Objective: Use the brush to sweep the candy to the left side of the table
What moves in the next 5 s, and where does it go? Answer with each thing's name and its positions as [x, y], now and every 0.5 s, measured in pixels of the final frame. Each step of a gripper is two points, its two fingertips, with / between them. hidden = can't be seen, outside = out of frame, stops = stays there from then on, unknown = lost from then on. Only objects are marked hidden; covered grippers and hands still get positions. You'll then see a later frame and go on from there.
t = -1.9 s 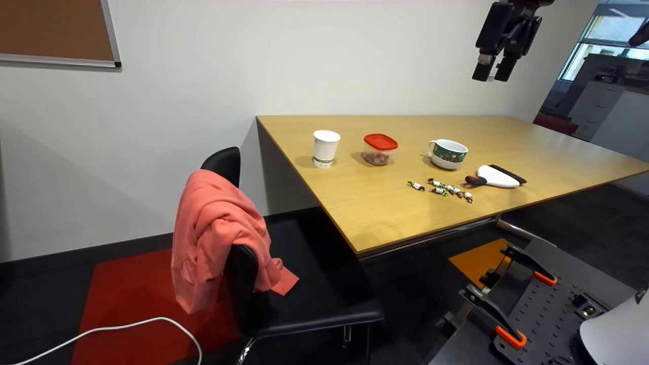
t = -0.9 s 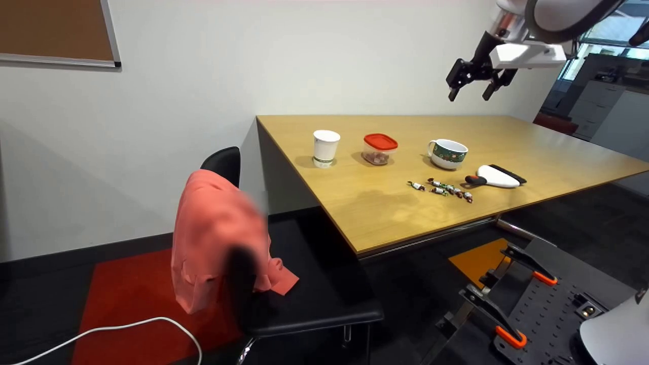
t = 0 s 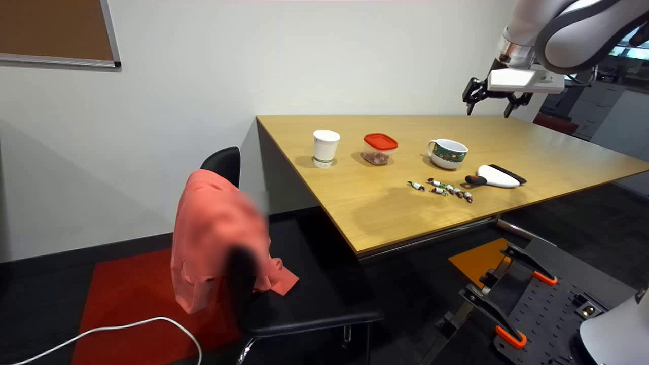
gripper: [502, 114]/[469, 112] [518, 128]/[485, 120] [516, 141]/[487, 129] [514, 142]/[486, 131] [504, 157]/[479, 144] [499, 168]/[475, 157] [494, 173]/[470, 162] [492, 178]/[469, 167] [491, 184]/[468, 173] [486, 186]/[467, 176] [479, 183]/[470, 178]

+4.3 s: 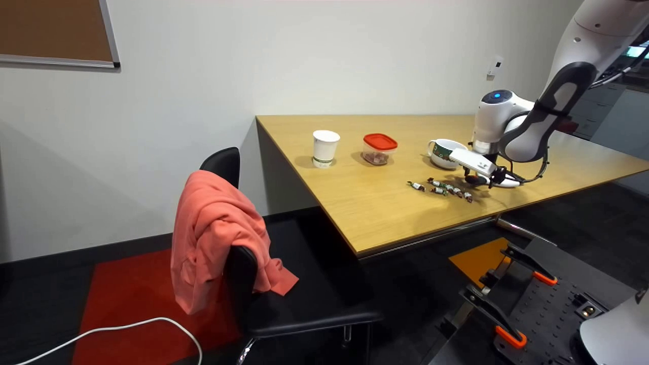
white brush with black handle: [496, 177] [495, 176] [505, 166] [515, 154] [520, 143] [510, 134] [500, 125] [483, 125] [480, 133] [484, 148] [488, 160]
gripper: [489, 186]/[467, 175] [480, 183]/[470, 178] [480, 181]/[471, 176] [501, 162]/[490, 159] [505, 151]/[494, 147] [510, 138]/[498, 134] [504, 134]/[492, 132] [495, 136]/[483, 136] [495, 139]/[483, 139] [487, 159]/[474, 155] [491, 160]/[478, 156]

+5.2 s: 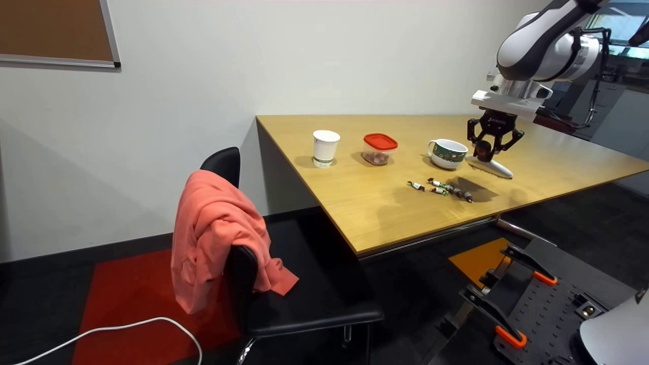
white brush with black handle: [489, 163] [486, 168] [473, 174] [460, 180] [445, 182] [428, 181] [408, 181] [392, 179] [393, 176] [409, 157] [417, 155]
dark and white wrapped candy: [417, 186] [417, 186] [417, 186] [417, 186] [416, 186] [408, 185] [395, 185] [381, 186] stops
green and white wrapped candy: [435, 182] [435, 182] [434, 182] [433, 182] [426, 180] [414, 179] [400, 177] [391, 175] stops
green and white wrapped candy: [439, 191] [439, 191] [439, 191] [438, 191] [433, 190] [419, 190] [403, 190] [388, 190] stops
green and white wrapped candy: [449, 188] [449, 188] [447, 188] [445, 188] [436, 187] [420, 187] [402, 187] [388, 187] stops
red and white wrapped candy: [458, 193] [458, 193] [456, 193] [453, 193] [444, 193] [428, 193] [409, 193] [394, 194] stops
dark and white wrapped candy: [467, 197] [467, 197] [465, 197] [462, 197] [452, 197] [435, 197] [415, 198] [399, 198] stops
gripper: [488, 160]/[475, 156] [485, 163]/[473, 159] [473, 165]/[463, 159] [454, 170]/[444, 164] [435, 174]/[426, 167] [416, 175]/[406, 168] [395, 175]/[385, 168] [381, 172]/[371, 165] [385, 172]/[373, 165] [405, 154]/[392, 148] [419, 150]/[407, 144]

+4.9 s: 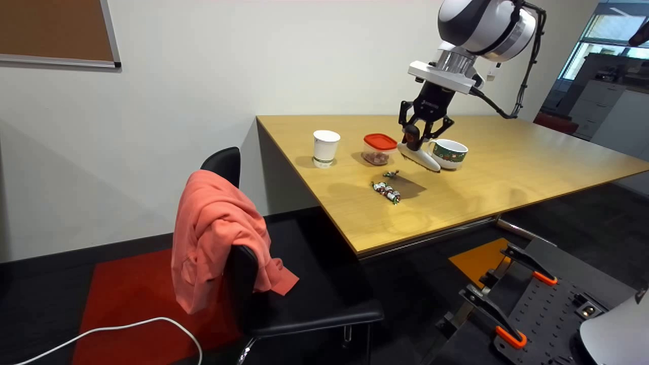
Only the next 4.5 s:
white brush with black handle: [418, 153] [415, 160] [405, 165] [397, 162] [388, 165] [384, 166] [407, 150] [426, 162] [445, 174] [463, 186]
green and white wrapped candy: [390, 174] [390, 174] [390, 174] [384, 174] [373, 178] [365, 181] stops
gripper: [416, 149]/[404, 143] [417, 157]/[406, 151] [407, 161]/[396, 156] [400, 157]/[388, 152] [392, 161]/[379, 158] [389, 162]/[376, 159] [409, 148]/[396, 146] [433, 151]/[421, 147] [449, 172]/[439, 168] [449, 188]/[437, 182]

